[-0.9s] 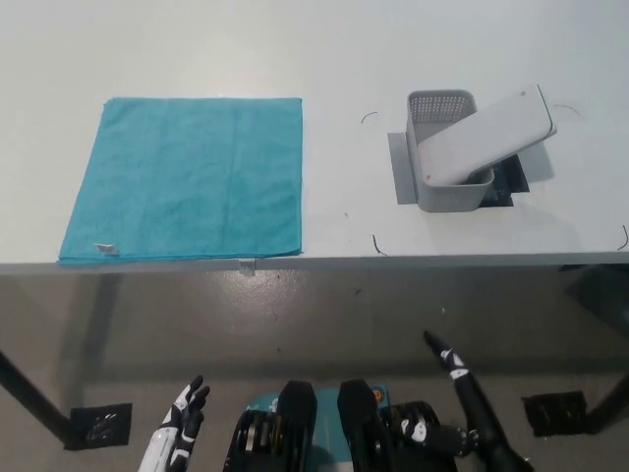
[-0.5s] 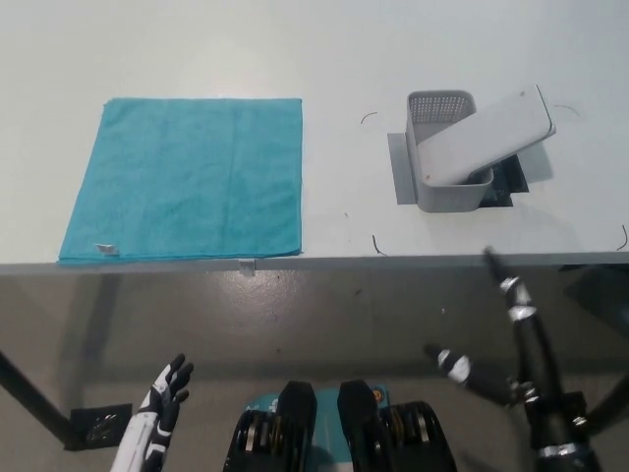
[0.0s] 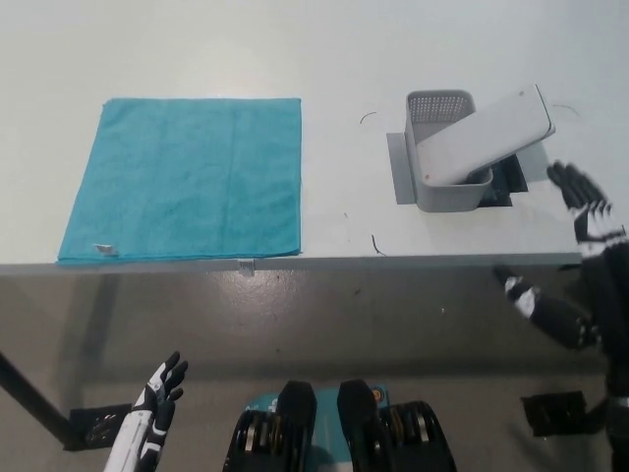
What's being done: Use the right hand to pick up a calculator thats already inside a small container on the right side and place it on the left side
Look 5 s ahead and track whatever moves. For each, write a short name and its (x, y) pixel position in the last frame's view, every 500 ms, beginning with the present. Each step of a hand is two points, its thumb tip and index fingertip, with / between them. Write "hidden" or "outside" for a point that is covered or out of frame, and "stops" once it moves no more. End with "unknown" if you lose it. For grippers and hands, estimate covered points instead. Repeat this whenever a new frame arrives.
white calculator: (486, 137) (486, 137) (486, 137) (486, 137) (486, 137) (486, 137) (485, 137) (485, 138) (479, 134) (478, 79) hidden
left robot hand: (171, 401)/(178, 352) (164, 402)/(170, 355) (151, 403)/(157, 354) (148, 407)/(154, 356) (147, 408)/(153, 358) (146, 408)/(153, 359) (145, 412)/(152, 363) (146, 417)/(154, 368) stops
right robot hand: (495, 268)/(549, 169) (540, 147)/(533, 71) (519, 138)/(496, 64) (523, 177)/(493, 93) (533, 164)/(504, 87) (530, 171)/(496, 84) (522, 176)/(486, 89) (513, 168)/(490, 102) (503, 160)/(492, 111) (492, 108)/(487, 68) (476, 11)/(469, 0)

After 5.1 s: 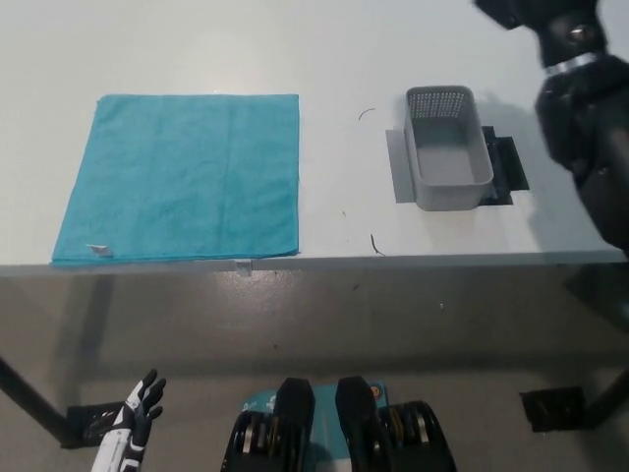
white calculator: hidden (282, 16) (196, 40) (184, 87) (180, 170) (206, 200) (229, 168) (225, 206) stops
left robot hand: (148, 418)/(155, 371) (152, 420)/(159, 373) (159, 414)/(165, 367) (170, 408)/(178, 360) (184, 404)/(193, 355) (190, 402)/(199, 350) (191, 401)/(200, 349) (198, 395)/(206, 341) (207, 400)/(217, 345) (209, 402)/(218, 349) (210, 407)/(219, 357)
right robot hand: (470, 0)/(462, 0) (318, 49)/(303, 0) (239, 69)/(227, 22) (225, 112)/(214, 68) (219, 187)/(206, 153) (244, 224)/(231, 185) (248, 195)/(245, 106) (180, 67)/(211, 0) (181, 47)/(223, 0) (249, 36)/(300, 18) (355, 206)/(406, 116)

